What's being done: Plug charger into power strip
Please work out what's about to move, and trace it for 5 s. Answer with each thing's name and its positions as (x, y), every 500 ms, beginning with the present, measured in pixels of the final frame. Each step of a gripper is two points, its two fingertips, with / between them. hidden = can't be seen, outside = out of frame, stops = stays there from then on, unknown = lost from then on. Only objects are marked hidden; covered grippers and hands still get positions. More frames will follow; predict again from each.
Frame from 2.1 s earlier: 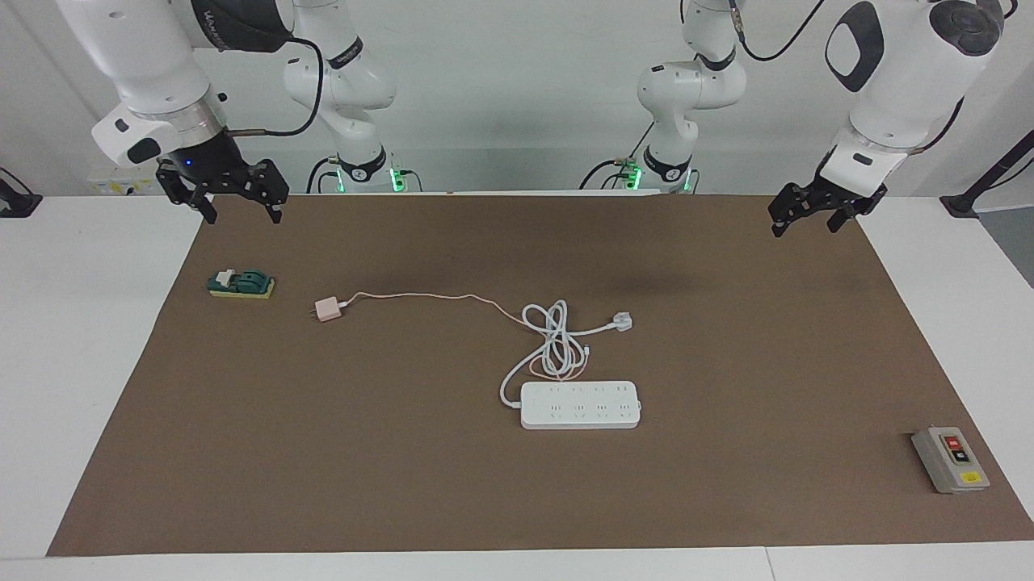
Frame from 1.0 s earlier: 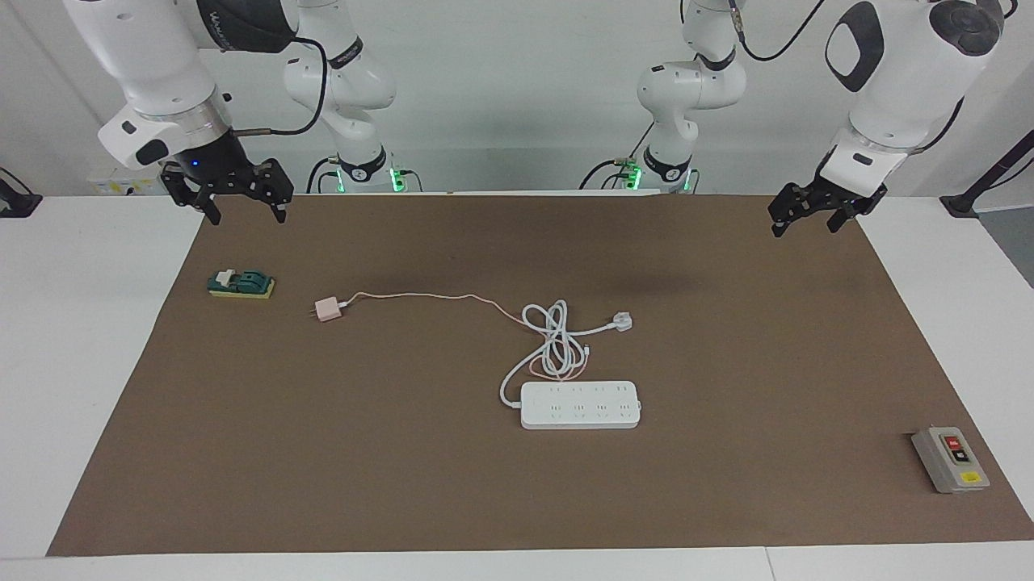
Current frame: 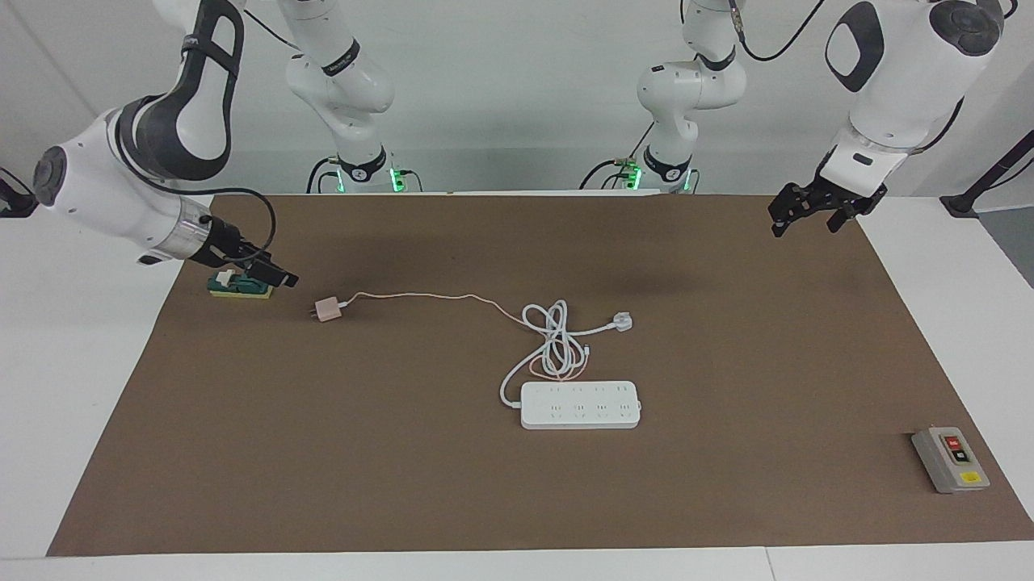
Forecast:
pink charger: (328, 308) (328, 308) (328, 308) (328, 308) (328, 308) (328, 308) (329, 309) (370, 308) (448, 307) (522, 307) (549, 305)
robot's left gripper: (780, 229)/(830, 224) (780, 229)/(830, 224) (772, 229)/(823, 226) (732, 247)/(762, 253) (709, 254)/(720, 265) (675, 251)/(681, 267) (648, 253)/(642, 276) (622, 269)/(616, 299) (591, 288)/(587, 320) (569, 308)/(566, 340) (556, 297)/(553, 331)
robot's right gripper: (269, 260)/(294, 281) (295, 278)/(308, 307) (312, 290)/(319, 324) (322, 292)/(329, 325) (325, 295)/(333, 328) (330, 303)/(335, 323) (331, 306)/(334, 322) (366, 304)/(371, 324) (461, 305)/(464, 328) (534, 300)/(538, 322) (549, 296)/(553, 318)

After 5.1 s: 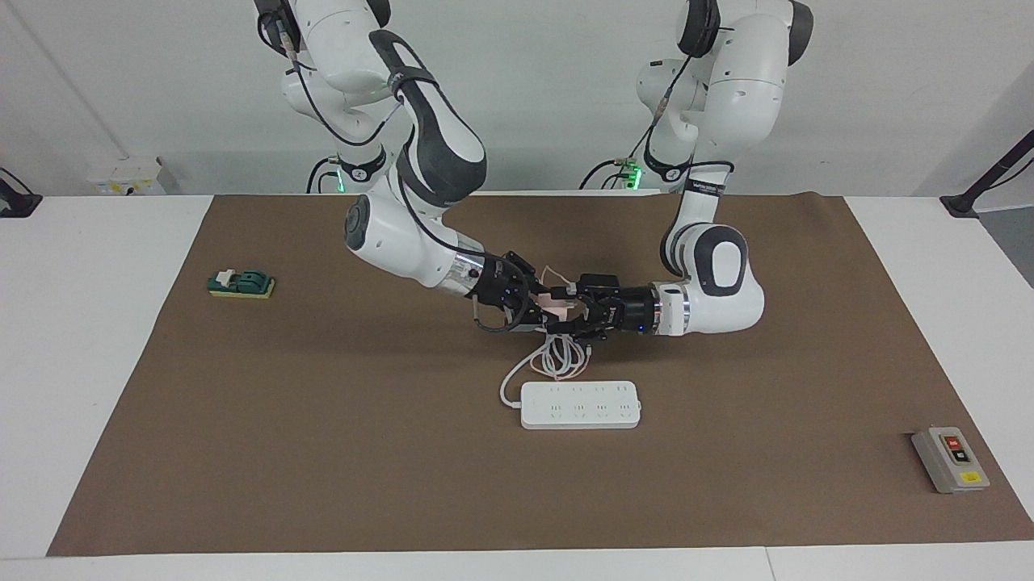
pink charger: (553, 305) (553, 305) (553, 305) (553, 305) (558, 304) (583, 306) (653, 309) (739, 307) (702, 339) (665, 353) (651, 362)
robot's left gripper: (556, 293)/(551, 326) (561, 287)/(554, 318) (561, 289)/(556, 314) (558, 299)/(556, 309) (558, 298)/(557, 308) (589, 300)/(590, 310) (669, 300)/(673, 312) (740, 297)/(748, 309) (702, 333)/(713, 345) (666, 341)/(674, 354) (651, 353)/(657, 365)
robot's right gripper: (550, 297)/(554, 319) (550, 299)/(554, 321) (551, 299)/(554, 321) (552, 298)/(556, 320) (552, 296)/(555, 321) (534, 294)/(538, 338) (470, 297)/(473, 339) (368, 262)/(395, 286) (282, 229)/(334, 232) (250, 213)/(309, 212) (241, 223)/(299, 224)

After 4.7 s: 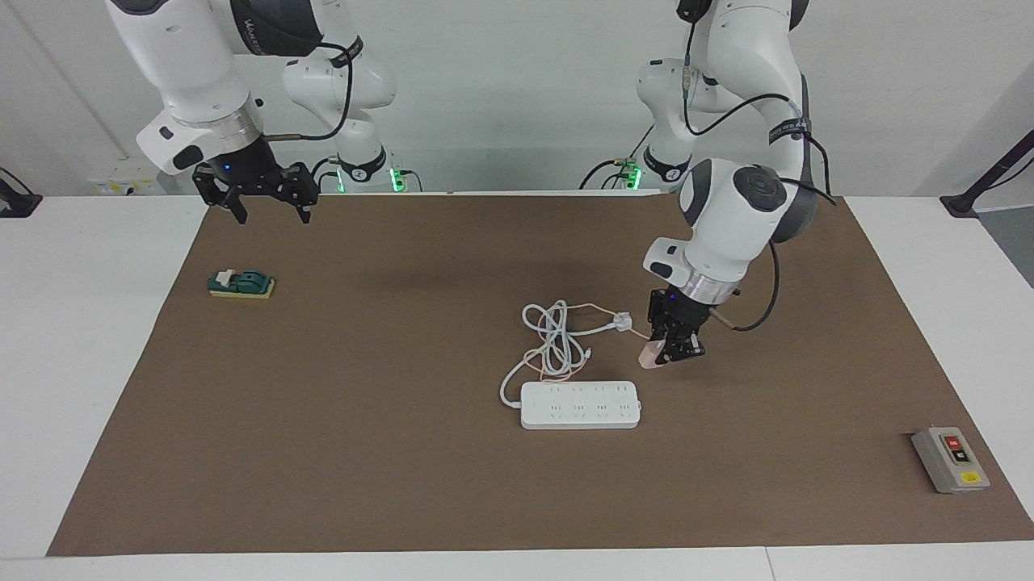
pink charger: (653, 353) (650, 367) (638, 377) (628, 379) stops
robot's left gripper: (654, 345)/(662, 357) (652, 362)/(658, 374) (643, 374)/(648, 386) (633, 373)/(637, 385) (626, 370)/(630, 382) stops

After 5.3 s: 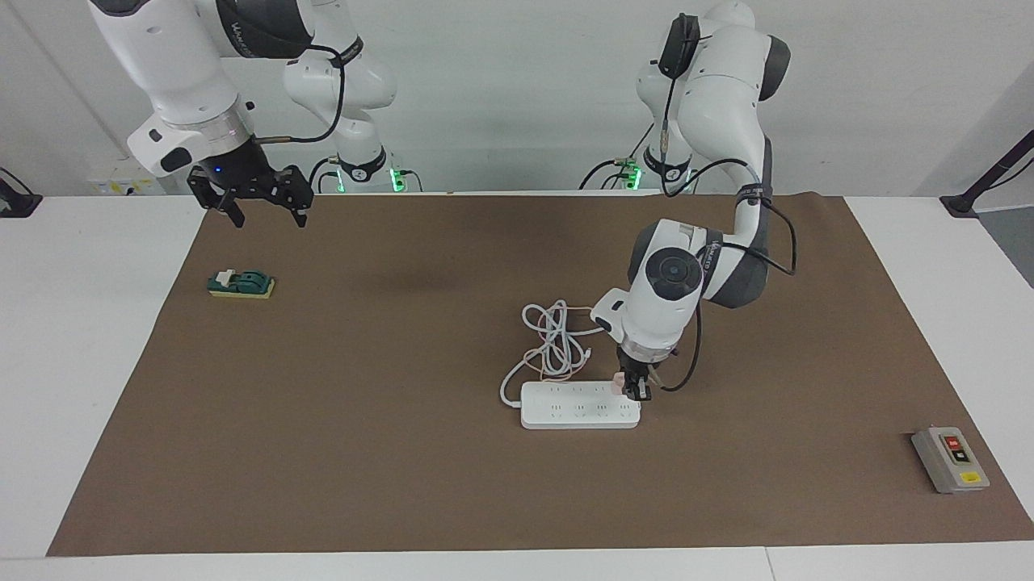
robot's left gripper: (627, 375)/(629, 389) (626, 377)/(628, 391) (650, 346)/(668, 389) (712, 296)/(752, 335) (752, 221)/(804, 248) (772, 216)/(824, 220) (779, 215)/(829, 213) (774, 215)/(826, 211) (772, 226)/(822, 221) stops

